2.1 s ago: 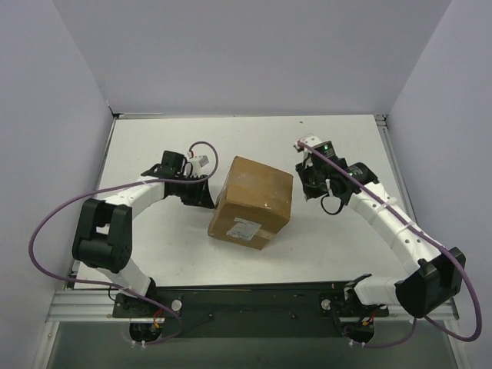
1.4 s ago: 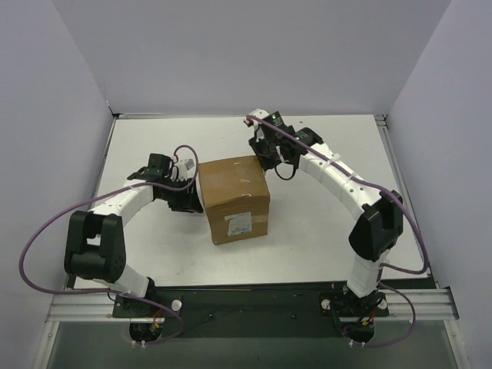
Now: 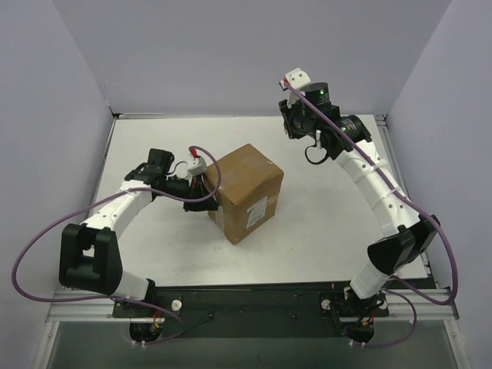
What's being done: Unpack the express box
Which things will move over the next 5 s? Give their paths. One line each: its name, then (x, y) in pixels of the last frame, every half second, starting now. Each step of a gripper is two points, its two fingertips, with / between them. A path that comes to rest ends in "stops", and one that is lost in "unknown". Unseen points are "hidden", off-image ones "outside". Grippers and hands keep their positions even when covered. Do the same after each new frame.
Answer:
yellow utility knife: hidden (280, 120) (274, 132) (266, 142) (256, 153) (236, 168) hidden hidden hidden hidden hidden
robot's left gripper: (218, 206)/(218, 209) (213, 179)/(215, 189) (204, 133)/(210, 143) (214, 145)/(221, 149) (213, 164)/(220, 165) stops
robot's right gripper: (286, 125)/(289, 123) (286, 113)/(288, 112) (259, 137)/(261, 136) (256, 143)/(259, 141) (248, 152)/(251, 150) (230, 171)/(232, 168) (216, 175)/(219, 173) (218, 175)/(221, 173) (221, 175)/(224, 173) (219, 178)/(222, 175) (217, 177)/(220, 174)

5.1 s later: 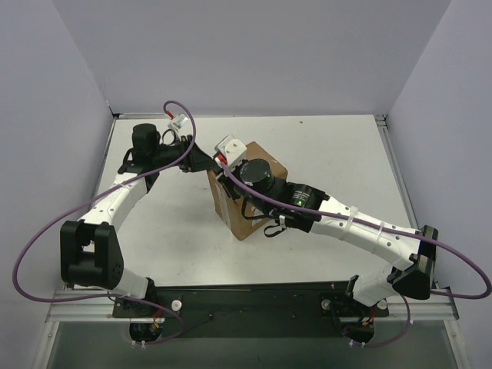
brown cardboard box: (248, 191) (248, 190) (249, 190) (249, 190) (248, 189) (248, 182) (259, 181) (260, 181) (260, 181) (254, 165) (250, 155)
robot's left gripper: (214, 164)/(220, 164) (214, 164)/(220, 164) (214, 165)/(220, 165) (215, 167)/(220, 168) (214, 166)/(219, 167) (214, 160)/(220, 162) (218, 118)/(225, 125) (251, 121)/(257, 133) (259, 131)/(262, 139) (231, 127)/(232, 128) (196, 177)/(199, 177)
robot's right gripper: (217, 175)/(220, 173) (217, 176)/(220, 174) (219, 180)/(222, 178) (227, 184)/(230, 182) (237, 192)/(239, 189) (255, 176)/(258, 174) (286, 131)/(289, 129) (339, 133)/(342, 132) (355, 141)/(358, 141) (345, 143)/(348, 142) (339, 142)/(343, 142)

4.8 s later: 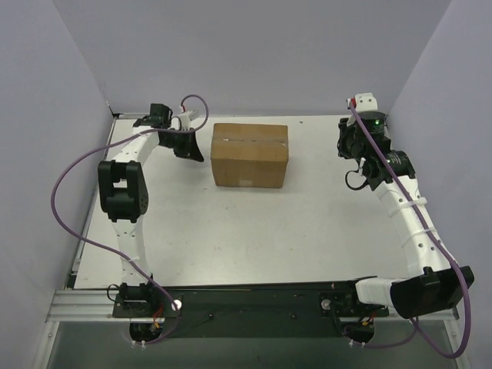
brown cardboard box: (250, 155) (250, 155) (249, 154) (244, 151) (222, 138) (203, 133) (194, 145) (190, 157) (192, 160) (204, 164) (222, 175)
robot's left gripper: (204, 160)/(205, 160) (193, 151)/(201, 149) (220, 123)/(233, 123) (211, 128)/(224, 128) (188, 133)/(201, 133) (192, 153)/(203, 157) (184, 212)/(195, 216) (153, 201)/(165, 211) (144, 132)/(157, 128) (193, 136)/(199, 128) (218, 155)/(223, 147)
robot's right gripper: (342, 142)/(345, 142) (335, 143)/(338, 143) (333, 143)/(336, 143) (333, 144)/(337, 144) (333, 144)/(336, 143) (332, 143)/(336, 142) (331, 144)/(334, 144) (318, 138)/(321, 138) (314, 140)/(317, 139) (320, 149)/(323, 148) (321, 149)/(324, 148)

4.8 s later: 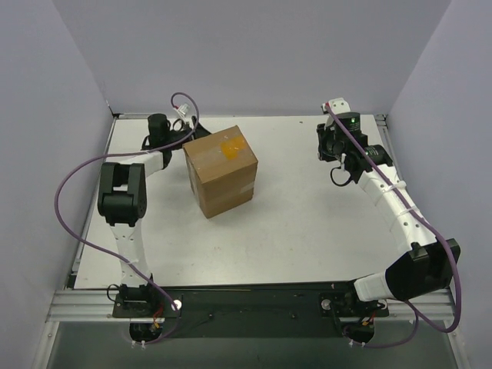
brown cardboard box: (221, 171) (226, 185) (226, 185) (226, 185) (226, 186) (225, 189) stops
yellow utility knife: hidden hidden hidden hidden hidden hidden (239, 155) (220, 191) (215, 189) hidden hidden
robot's left gripper: (218, 148)/(222, 140) (216, 171)/(223, 162) (167, 141)/(173, 133) (180, 155)/(185, 153) (190, 164)/(196, 168) (183, 179)/(190, 186) (188, 157)/(189, 158) (201, 164)/(201, 165) (201, 174)/(201, 174) stops
robot's right gripper: (321, 149)/(324, 148) (321, 144)/(324, 143) (275, 131)/(278, 129) (265, 138)/(267, 136) (262, 141)/(265, 139) (266, 146)/(269, 143) (231, 157)/(234, 155) (213, 192)/(215, 189) (207, 187)/(209, 184) (203, 190)/(205, 187) (203, 189)/(205, 186)

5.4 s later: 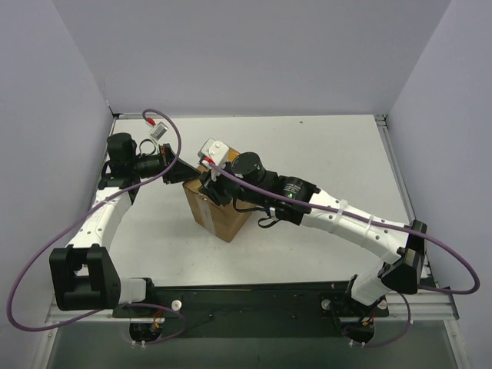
brown cardboard box: (222, 191) (222, 191) (223, 190) (225, 188) (226, 188) (228, 188) (228, 188) (228, 188) (228, 188) (234, 178) (255, 155)
yellow utility knife: hidden hidden hidden (234, 167) hidden hidden hidden (330, 200) stops
robot's left gripper: (201, 174)/(202, 174) (202, 174)/(202, 174) (202, 173)/(202, 173) (202, 164)/(202, 164) (197, 139)/(198, 142) (178, 154)/(184, 157) (173, 166)/(181, 168) (172, 169)/(181, 173) (183, 180)/(191, 192) (205, 161)/(212, 174) (239, 125)/(246, 137)
robot's right gripper: (199, 189)/(201, 186) (202, 191)/(204, 188) (216, 197)/(218, 194) (231, 159)/(234, 156) (306, 165)/(308, 162) (335, 199)/(336, 197) (330, 208)/(337, 188) (285, 193)/(301, 167) (245, 158)/(260, 144) (280, 144)/(293, 144) (296, 158)/(310, 161)

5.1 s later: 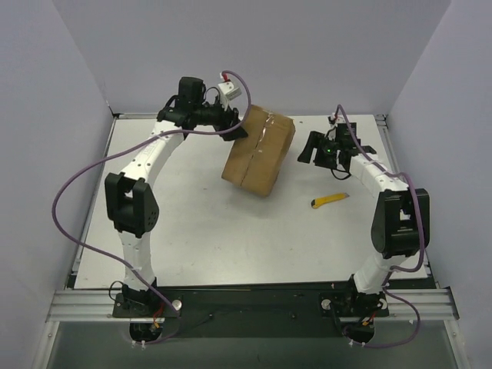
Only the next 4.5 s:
brown cardboard box: (258, 151) (268, 144) (267, 144) (265, 145) (261, 158) (260, 159) (256, 164) (240, 185) (239, 189) (238, 190)
robot's left gripper: (241, 122)/(249, 134) (242, 138)/(251, 150) (233, 110)/(235, 111) (240, 137)/(244, 141) (237, 177)/(240, 186) (213, 159)/(223, 169) (221, 133)/(233, 138) (219, 158)/(230, 165) (192, 157)/(204, 164) (210, 149)/(227, 164)
robot's right gripper: (299, 160)/(314, 163) (318, 146)/(333, 150) (298, 141)/(311, 142) (287, 153)/(301, 153) (283, 172)/(297, 170) (285, 146)/(304, 141) (291, 144)/(307, 139) (271, 190)/(286, 181) (290, 165)/(307, 156) (260, 177)/(271, 163)

